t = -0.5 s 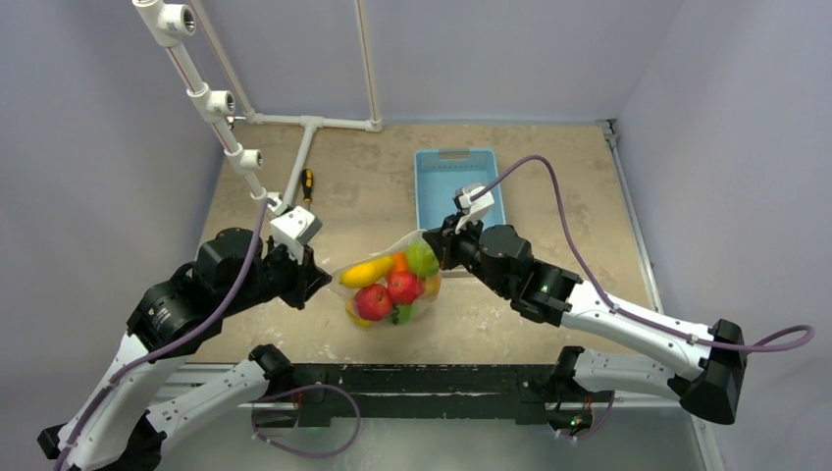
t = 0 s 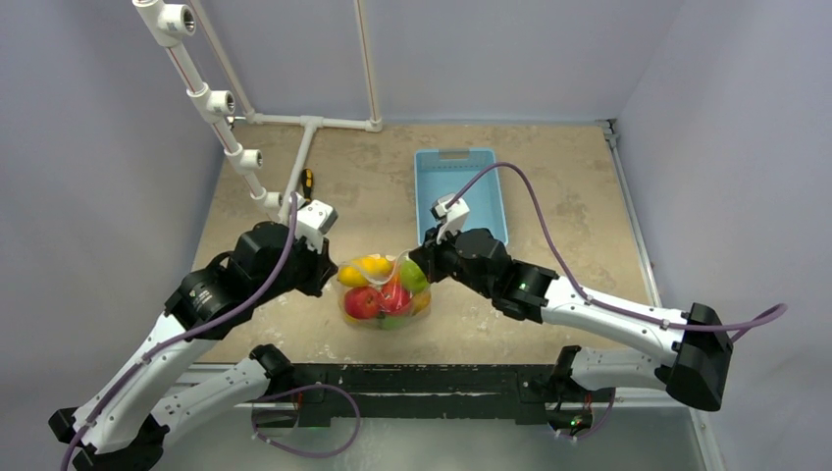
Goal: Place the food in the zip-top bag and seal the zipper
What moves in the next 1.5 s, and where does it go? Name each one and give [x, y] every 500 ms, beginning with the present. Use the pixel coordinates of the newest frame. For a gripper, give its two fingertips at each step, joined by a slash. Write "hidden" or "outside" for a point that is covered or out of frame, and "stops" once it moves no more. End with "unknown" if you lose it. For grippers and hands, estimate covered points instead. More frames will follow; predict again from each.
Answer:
robot's left gripper: [336, 267]/[336, 267] [326, 256]/[336, 260] [309, 237]/[329, 245] [297, 202]/[341, 214]
robot's right gripper: [409, 254]/[409, 254] [405, 254]/[416, 247] [409, 224]/[432, 214] [442, 170]/[479, 158]

